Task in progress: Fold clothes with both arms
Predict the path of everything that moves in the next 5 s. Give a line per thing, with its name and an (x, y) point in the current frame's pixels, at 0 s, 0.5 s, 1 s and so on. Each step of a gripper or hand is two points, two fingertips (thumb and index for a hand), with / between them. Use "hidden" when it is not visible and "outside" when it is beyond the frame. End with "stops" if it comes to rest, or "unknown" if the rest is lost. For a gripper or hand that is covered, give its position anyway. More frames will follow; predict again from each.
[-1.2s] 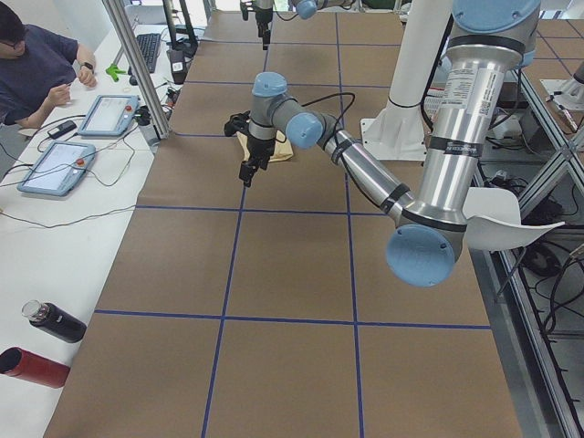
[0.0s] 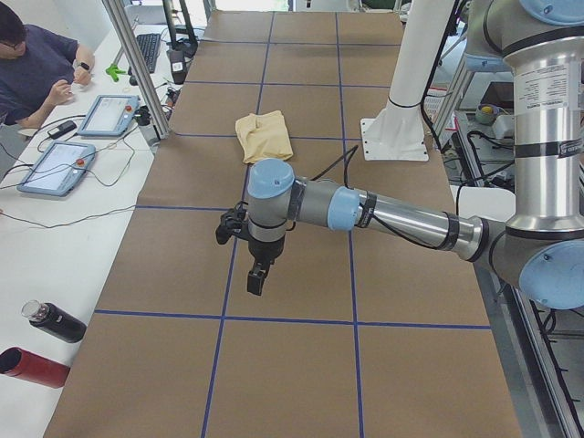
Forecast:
robot's left gripper: (257, 293)/(270, 265) (283, 300)/(292, 268) (279, 310)/(288, 279) (282, 315)/(291, 284) (297, 326)/(304, 293) (291, 319)/(301, 288) stops

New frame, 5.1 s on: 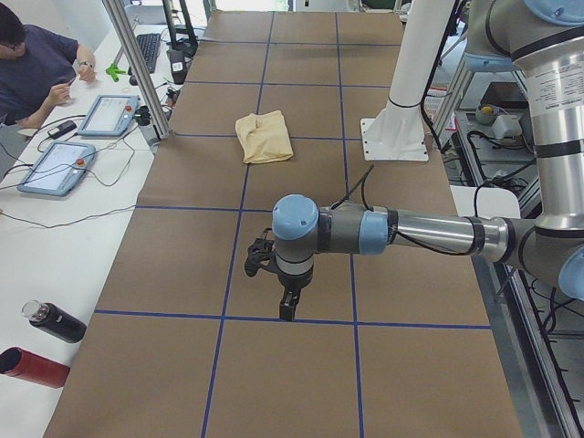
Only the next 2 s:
hand on the right: (81, 78)/(88, 82) (78, 80)/(84, 84) (76, 82)/(80, 86) (73, 84)/(77, 88) (69, 81)/(73, 86)

